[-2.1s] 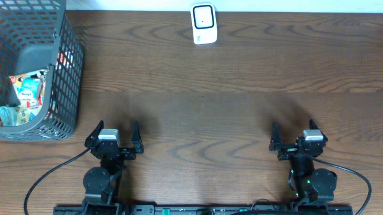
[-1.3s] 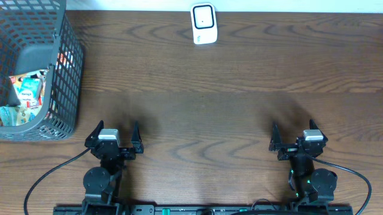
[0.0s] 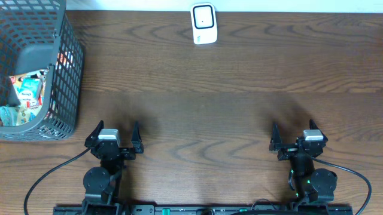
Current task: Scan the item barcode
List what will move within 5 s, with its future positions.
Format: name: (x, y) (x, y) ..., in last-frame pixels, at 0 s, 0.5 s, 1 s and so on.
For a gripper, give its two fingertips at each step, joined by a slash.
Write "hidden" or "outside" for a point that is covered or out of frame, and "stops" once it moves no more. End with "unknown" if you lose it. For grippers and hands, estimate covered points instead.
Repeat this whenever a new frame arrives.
robot's left gripper: (104, 122)/(136, 122) (101, 112)/(136, 116) (80, 94)/(124, 100) (86, 29)/(127, 37) outside outside/(21, 49) (27, 88)/(53, 83) (29, 90)/(43, 89) (26, 84)/(45, 81) (22, 87)/(38, 82) (27, 91)/(41, 86)

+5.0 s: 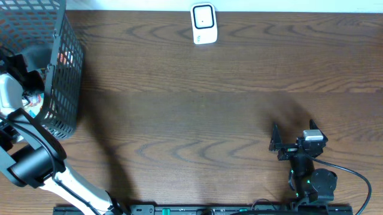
small teal tissue pack: (31, 95) (26, 93) (25, 92) (26, 93) (25, 94) hidden hidden hidden (150, 34) (180, 69) (193, 79)
robot's left gripper: (27, 91)/(41, 86) (25, 89)/(30, 87) (22, 86)/(29, 83) (26, 92)/(36, 88) (27, 95)/(31, 93) (25, 88)/(27, 86) outside outside (155, 37)/(157, 36) (185, 70)/(189, 69) (183, 69)/(194, 68)

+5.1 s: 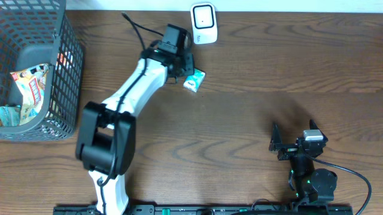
robot's left gripper: (180, 65)/(191, 64) (176, 61)/(185, 61) (184, 78)/(194, 78) (196, 85)/(206, 86) (183, 81)/(193, 80) (186, 78)/(198, 77) (192, 74)/(204, 75) (192, 72)/(205, 74) (150, 21)/(175, 21) (3, 3)/outside outside/(5, 37)

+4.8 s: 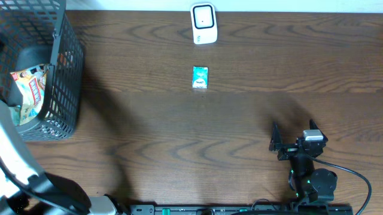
cream and orange snack bag: (32, 92) (32, 92) (32, 92) (25, 81) (18, 69) (24, 52) (61, 32) (136, 38) (158, 66) (169, 78) (171, 78)
robot's left gripper: outside (4, 70)/(29, 58) (28, 77)/(52, 70) (33, 87)/(53, 82) (29, 71)/(30, 70) outside outside (136, 23)/(138, 23) (170, 59)/(172, 59) (165, 59)/(176, 58) outside

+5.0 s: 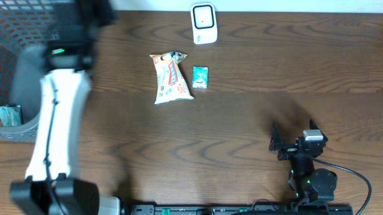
crinkled teal packet: (9, 116) hidden hidden hidden hidden (9, 116) hidden hidden (18, 116) (53, 70) (87, 24)
robot's left gripper: outside outside/(6, 32) outside/(18, 79) (2, 110)/(25, 99) outside/(23, 106) outside/(18, 109) (3, 122)/(25, 111) (10, 125)/(26, 116) (20, 113)/(22, 112) outside (69, 1)/(71, 0)

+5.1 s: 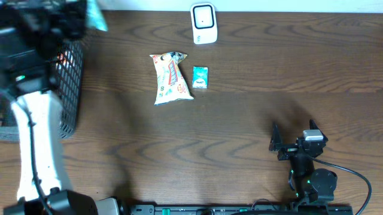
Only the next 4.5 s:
crinkled teal packet: (94, 15) (131, 53) (146, 73) (153, 75) (146, 75) (143, 75) stops
robot's left gripper: (94, 5)/(96, 4) (136, 51)/(138, 51) (148, 74)/(150, 74) (155, 72)/(157, 72) (144, 66)/(147, 65) (138, 69)/(151, 68) (71, 2)/outside outside/(16, 14) (26, 58)/(37, 33) (47, 69)/(54, 44)

